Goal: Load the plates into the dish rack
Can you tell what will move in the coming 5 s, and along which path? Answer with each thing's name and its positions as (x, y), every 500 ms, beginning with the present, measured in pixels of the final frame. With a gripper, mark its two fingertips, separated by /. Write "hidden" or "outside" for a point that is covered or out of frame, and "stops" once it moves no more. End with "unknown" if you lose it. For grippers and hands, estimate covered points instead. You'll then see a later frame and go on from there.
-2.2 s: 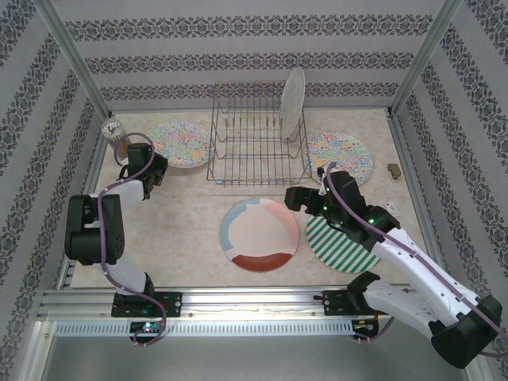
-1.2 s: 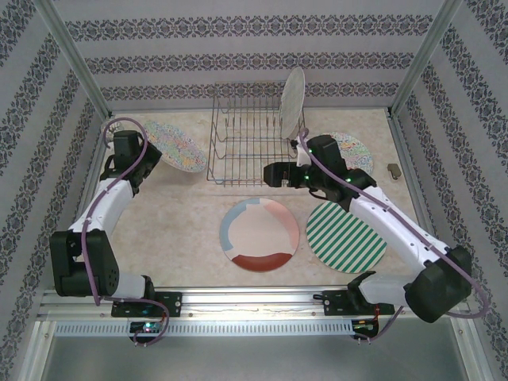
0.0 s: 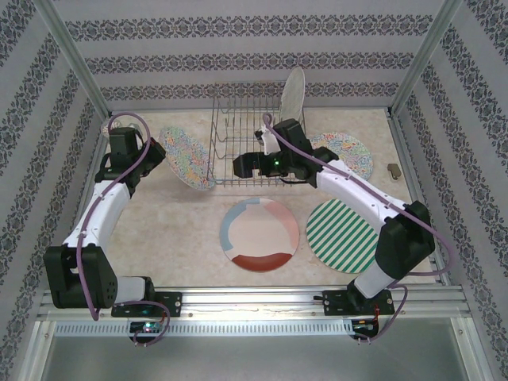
multicolored squiggle-patterned plate: (187, 158) (188, 157) (189, 157) (190, 158) (190, 158) (191, 157) (190, 157) (179, 156) (177, 151) (185, 144) (211, 136)
robot's left gripper: (161, 149)/(161, 149) (163, 149)/(163, 149) (163, 150)/(164, 149) (163, 153)/(168, 149) (164, 153)/(170, 148) (168, 152)/(170, 151) (166, 157)/(166, 156) (156, 155)/(156, 155) (139, 152)/(140, 151) (152, 148)/(153, 148) (173, 135)/(173, 135)
robot's right gripper: (234, 169)/(256, 168) (225, 169)/(246, 167) (222, 166)/(243, 165) (220, 164)/(240, 163) (218, 164)/(238, 163) (217, 164)/(237, 163) (217, 164)/(237, 163) (213, 166)/(234, 165) (217, 162)/(238, 160) (245, 162)/(265, 160) (264, 169)/(284, 170)

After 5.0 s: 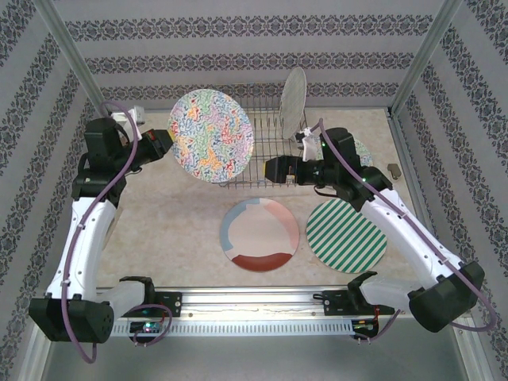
multicolored squiggle-patterned plate: (211, 136) (221, 135) (230, 135) (240, 134) (240, 135) (241, 135) (241, 136) (241, 136) (241, 136) (248, 135) (260, 126)
robot's left gripper: (172, 135)/(172, 135) (186, 127)/(187, 127) (193, 131)/(193, 131) (196, 132)/(196, 132) (197, 133)/(197, 133) (197, 133)/(197, 133) (197, 133)/(197, 133) (197, 133)/(197, 133) (196, 135)/(198, 132) (191, 138)/(199, 131) (177, 140)/(193, 134)
robot's right gripper: (264, 169)/(284, 170) (275, 161)/(293, 163) (288, 146)/(303, 151) (283, 136)/(294, 140) (279, 132)/(290, 136) (272, 130)/(278, 134) (271, 126)/(274, 128) (272, 126)/(272, 126) (272, 128)/(272, 128) (279, 128)/(279, 128) (289, 131)/(289, 132)

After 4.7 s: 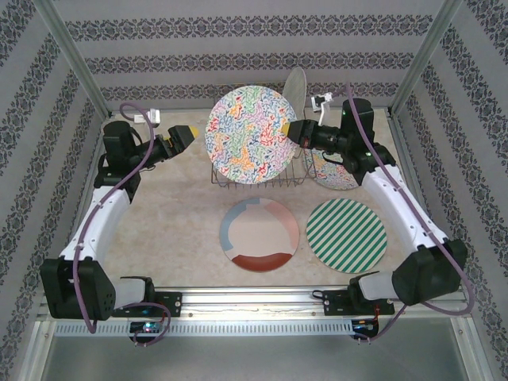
multicolored squiggle-patterned plate: (252, 135) (265, 121) (278, 106) (279, 97) (278, 91) (279, 92) (278, 97) (276, 102) stops
robot's left gripper: (185, 139)/(197, 132) (175, 142)/(192, 136) (174, 143)/(192, 136) (174, 144)/(192, 136) (175, 145)/(192, 137) (173, 146)/(191, 138) (172, 146)/(191, 138) (172, 147)/(191, 139) (171, 148)/(191, 140) (172, 149)/(191, 141) (162, 154)/(185, 145)
robot's right gripper: (283, 129)/(283, 129) (292, 134)/(292, 134) (297, 108)/(297, 108) (287, 90)/(287, 90) (284, 91)/(284, 91) (283, 84)/(284, 84) (279, 92)/(280, 92) (279, 100)/(279, 100) (271, 100)/(285, 100) (271, 97)/(300, 97) (291, 138)/(323, 140)

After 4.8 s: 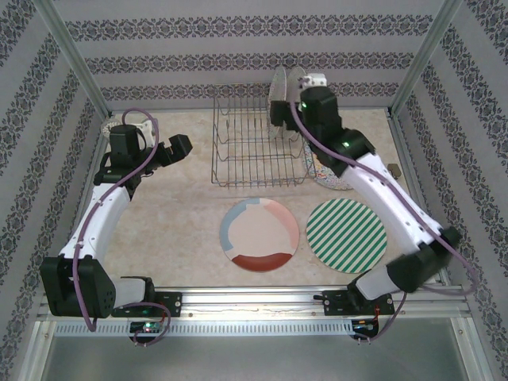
robot's left gripper: (169, 151)/(190, 143) (144, 166)/(170, 153) (161, 208)/(187, 198) (184, 222)/(207, 216) (203, 223)/(226, 221) (209, 222)/(232, 221) (209, 224)/(233, 222) (214, 226)/(237, 224) (220, 230)/(242, 227) stops
robot's right gripper: (280, 103)/(314, 104) (300, 187)/(329, 191) (289, 224)/(314, 229) (280, 227)/(306, 232) (279, 223)/(304, 228) (276, 223)/(300, 227) stops

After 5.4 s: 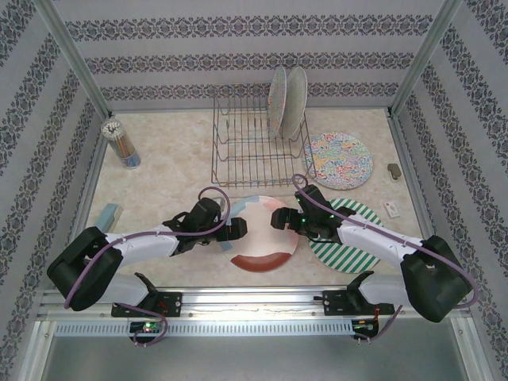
plate with blue, pink and red rim: (259, 234) (259, 234) (258, 232) (258, 230) (258, 229) (258, 229) (258, 229) (258, 229) (262, 222) (261, 203) (265, 153)
robot's left gripper: (221, 231)/(244, 228) (221, 231)/(244, 228) (221, 231)/(245, 228) (221, 231)/(245, 228) (221, 231)/(245, 228) (221, 231)/(245, 228) (221, 231)/(245, 228) (222, 230)/(246, 228) (221, 206)/(245, 207) (198, 176)/(227, 180) (170, 134)/(199, 130)
robot's right gripper: (275, 221)/(297, 227) (277, 222)/(297, 228) (279, 220)/(296, 226) (278, 216)/(292, 221) (273, 217)/(282, 221) (279, 213)/(286, 216) (282, 216)/(285, 218) (285, 216)/(285, 216) (290, 213)/(290, 213) (286, 192)/(286, 192) (288, 143)/(289, 143)

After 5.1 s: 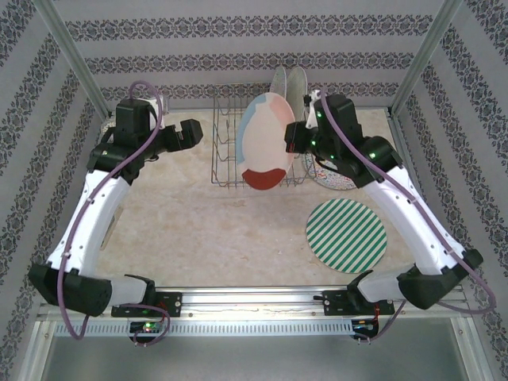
plate with blue, pink and red rim: (266, 141) (266, 94) (260, 82) (262, 88) (262, 94) (260, 98) (260, 100) stops
robot's left gripper: (170, 134)/(198, 129) (170, 151)/(196, 146) (167, 153)/(194, 148) (168, 155)/(195, 150) (169, 155)/(195, 150) (169, 155)/(195, 150) (169, 155)/(195, 150) (169, 155)/(195, 150) (169, 155)/(196, 150) (173, 155)/(199, 151) (219, 168)/(247, 173)
robot's right gripper: (289, 132)/(289, 132) (275, 86)/(275, 86) (262, 79)/(263, 79) (269, 79)/(270, 79) (265, 86)/(265, 86) (262, 96)/(262, 96) (265, 97)/(266, 97) (263, 99)/(269, 99) (253, 92)/(280, 93) (304, 111)/(337, 117) (364, 181)/(388, 202)

